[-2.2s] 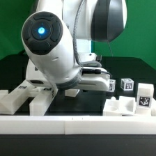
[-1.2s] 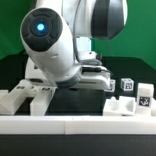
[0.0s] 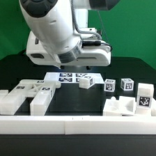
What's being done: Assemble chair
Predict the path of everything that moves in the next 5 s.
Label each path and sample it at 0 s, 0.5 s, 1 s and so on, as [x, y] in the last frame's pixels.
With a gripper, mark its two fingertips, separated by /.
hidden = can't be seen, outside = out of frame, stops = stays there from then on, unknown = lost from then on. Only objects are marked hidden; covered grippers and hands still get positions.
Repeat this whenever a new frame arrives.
white chair leg: [88, 82] [88, 82] [88, 82] [88, 82] [88, 82] [88, 82] [87, 81] [85, 81] [85, 76] [85, 71] [87, 72]
gripper: [65, 68]/[88, 68] [64, 70]/[84, 73] [65, 72]/[84, 76] [70, 74]/[88, 79] [72, 75]/[91, 80] [74, 77]/[93, 82] [75, 78]/[93, 83] [80, 79]/[88, 82] [79, 76]/[87, 78] [81, 66]/[90, 68] [82, 70]/[91, 72]

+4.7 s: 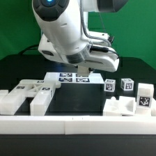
white chair leg: [85, 70] [89, 72] [94, 72] [97, 70] [99, 72] [100, 75] [103, 78] [107, 82] [111, 86] [112, 91] [112, 94]
gripper: [81, 67]/[90, 69] [84, 68]/[95, 69] [88, 69]/[99, 69] [91, 63]/[103, 63] [92, 65]/[105, 65] [93, 68]/[107, 68] [98, 72]/[111, 73] [102, 76]/[115, 77] [105, 78]/[118, 79] [105, 84]/[119, 85] [105, 87]/[119, 87]

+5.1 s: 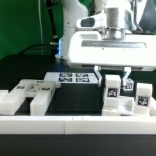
white chair leg: [112, 94] [112, 94] [110, 95] [110, 95] [110, 95] [110, 95] [110, 95] [110, 95] [109, 95] [111, 94] [113, 94]
white chair seat: [126, 109] [126, 109] [126, 109] [126, 109] [126, 109] [126, 109] [126, 109] [125, 109] [125, 109] [127, 109] [129, 109]
white chair leg: [143, 99] [143, 99] [143, 99] [143, 99] [143, 99] [143, 99] [143, 99] [143, 99] [143, 99] [145, 99] [148, 98]
gripper: [105, 87]/[119, 87] [105, 87]/[119, 88] [98, 88]/[126, 89] [96, 86]/[126, 88] [95, 75]/[126, 76] [95, 78]/[126, 78] [94, 81]/[125, 80] [93, 83]/[124, 83] [100, 83]/[116, 83] [102, 83]/[116, 83] [108, 82]/[120, 84]

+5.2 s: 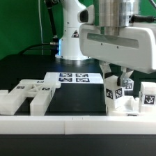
white chair leg: [114, 94] [115, 94] [115, 94] [115, 94] [115, 94] [115, 94] [115, 94] [115, 94] [117, 94] [118, 95] [118, 95]
gripper: [110, 81]/[120, 85] [113, 81]/[120, 85] [112, 80]/[122, 87] [105, 80]/[128, 87] [102, 82]/[131, 85] [99, 84]/[130, 84] [103, 84]/[124, 84] [107, 83]/[121, 85] [110, 83]/[120, 86] [113, 83]/[119, 87] [109, 80]/[125, 89]

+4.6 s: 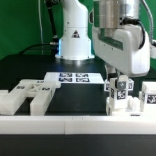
white chair leg: [118, 95] [118, 95] [118, 95] [118, 95] [118, 95] [118, 95] [117, 95] [118, 96] [119, 97] [121, 98] [121, 98]
gripper: [113, 82]/[119, 87] [109, 80]/[127, 89] [107, 82]/[134, 87] [104, 83]/[135, 86] [103, 85]/[134, 85] [105, 86]/[130, 85] [110, 85]/[124, 86] [110, 85]/[122, 88] [113, 85]/[121, 89] [109, 84]/[126, 90] [104, 85]/[134, 88]

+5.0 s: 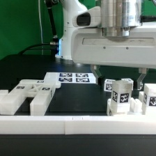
white chair leg: [121, 98] [121, 98] [120, 98] [117, 98] stops
gripper: [104, 85]/[134, 88] [101, 87]/[133, 88] [101, 88]/[131, 87] [109, 87]/[123, 87] [108, 87]/[122, 88] [113, 86]/[123, 89] [114, 86]/[125, 90] [106, 85]/[133, 91] [104, 87]/[135, 89] [101, 88]/[132, 88] [108, 88]/[125, 88]

